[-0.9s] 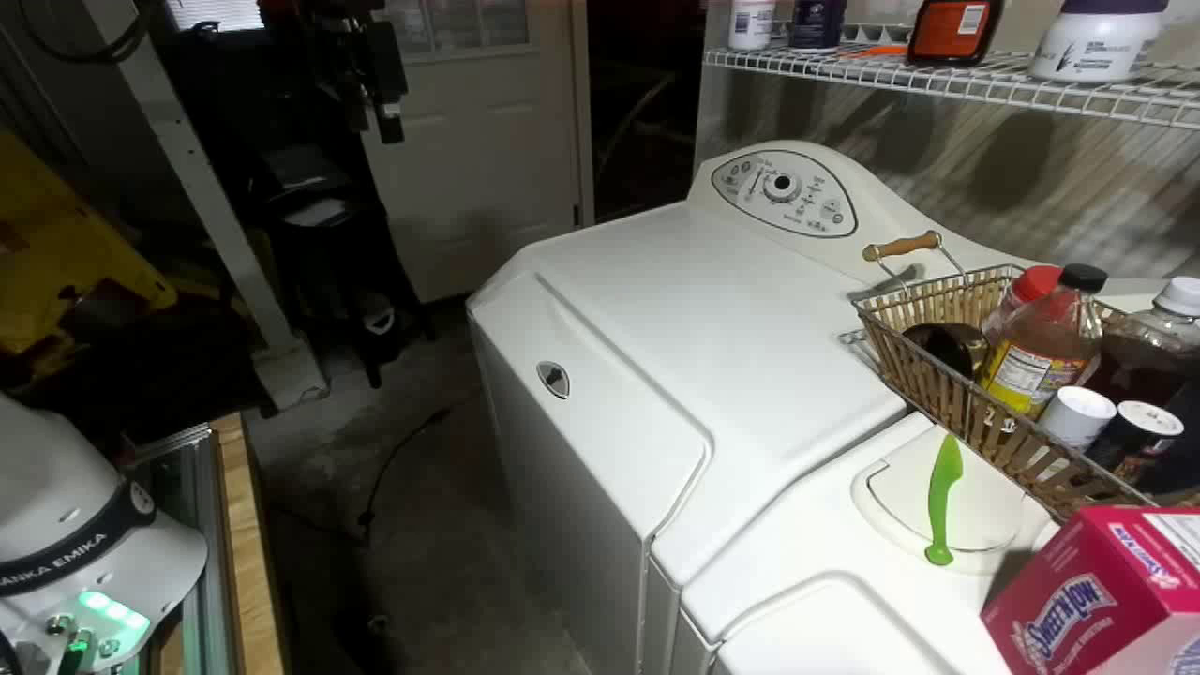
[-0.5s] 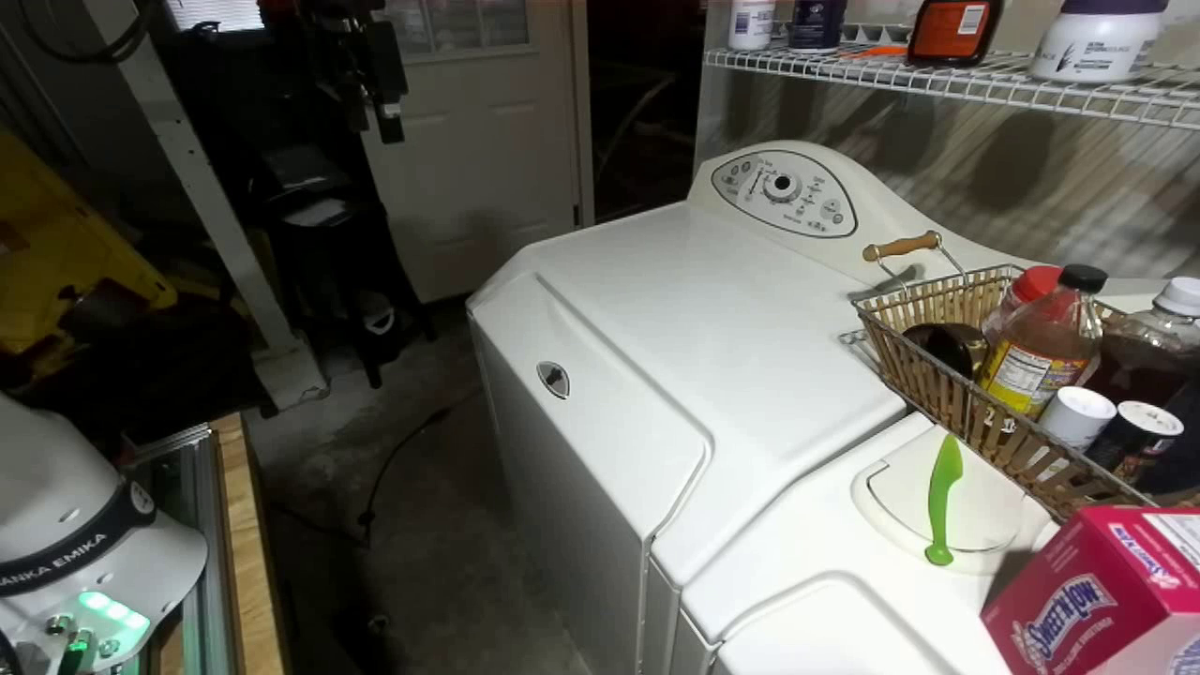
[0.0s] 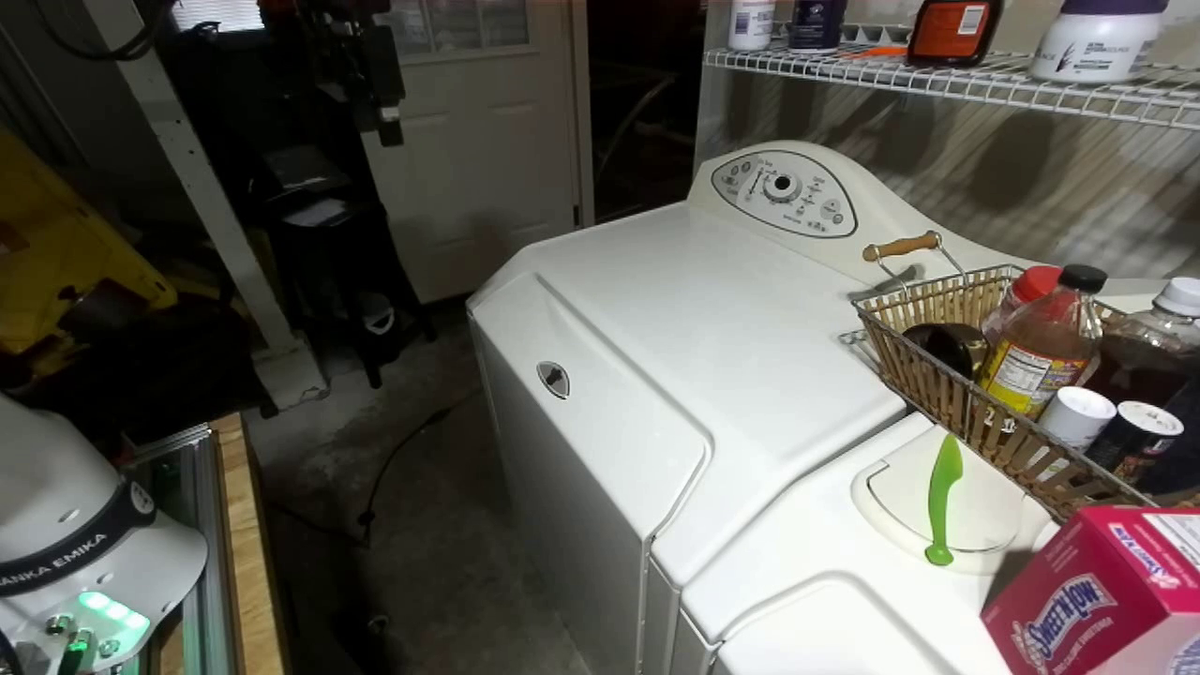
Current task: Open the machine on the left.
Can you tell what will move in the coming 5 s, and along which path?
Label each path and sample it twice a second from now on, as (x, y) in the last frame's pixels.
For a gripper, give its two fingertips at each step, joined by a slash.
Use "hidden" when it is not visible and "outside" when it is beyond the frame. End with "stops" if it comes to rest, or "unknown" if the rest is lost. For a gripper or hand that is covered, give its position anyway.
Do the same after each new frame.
white laundry machine door: (576, 446) (576, 446) (576, 446) (576, 446) (576, 446) (576, 446) (576, 446) (576, 446) (576, 446) (573, 448) (547, 471)
gripper: (395, 145)/(373, 133) (486, 191)/(482, 170) (567, 275)/(579, 243) (610, 330)/(639, 293) (613, 338)/(645, 302) (601, 375)/(638, 342) (600, 413)/(639, 381) (607, 424)/(646, 390) (607, 433)/(648, 401) (597, 435)/(644, 403) (518, 505)/(579, 478)

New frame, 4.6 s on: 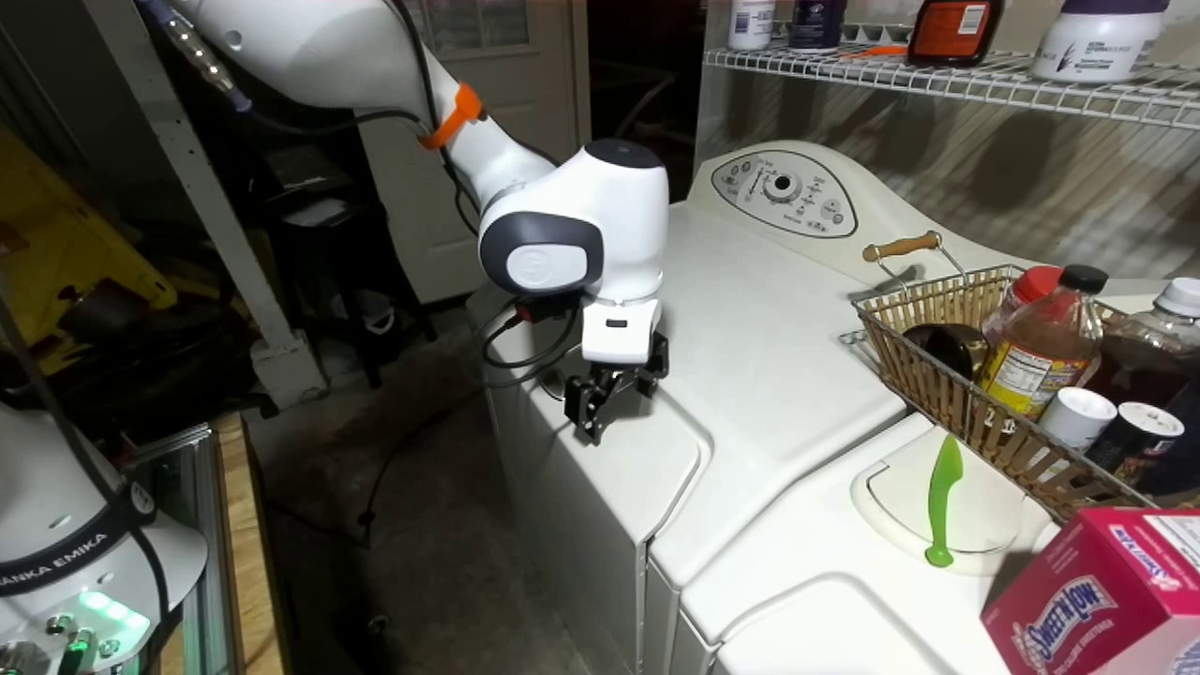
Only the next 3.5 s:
white laundry machine door: (572, 448) (540, 477) (509, 506) (504, 510) (504, 510) (486, 513) (461, 518) (436, 522)
gripper: (595, 435)/(643, 404) (497, 518)/(561, 493) (496, 503)/(562, 473) (517, 452)/(570, 406) (570, 440)/(593, 386) (519, 477)/(536, 425) (475, 478)/(494, 428) (490, 453)/(505, 403)

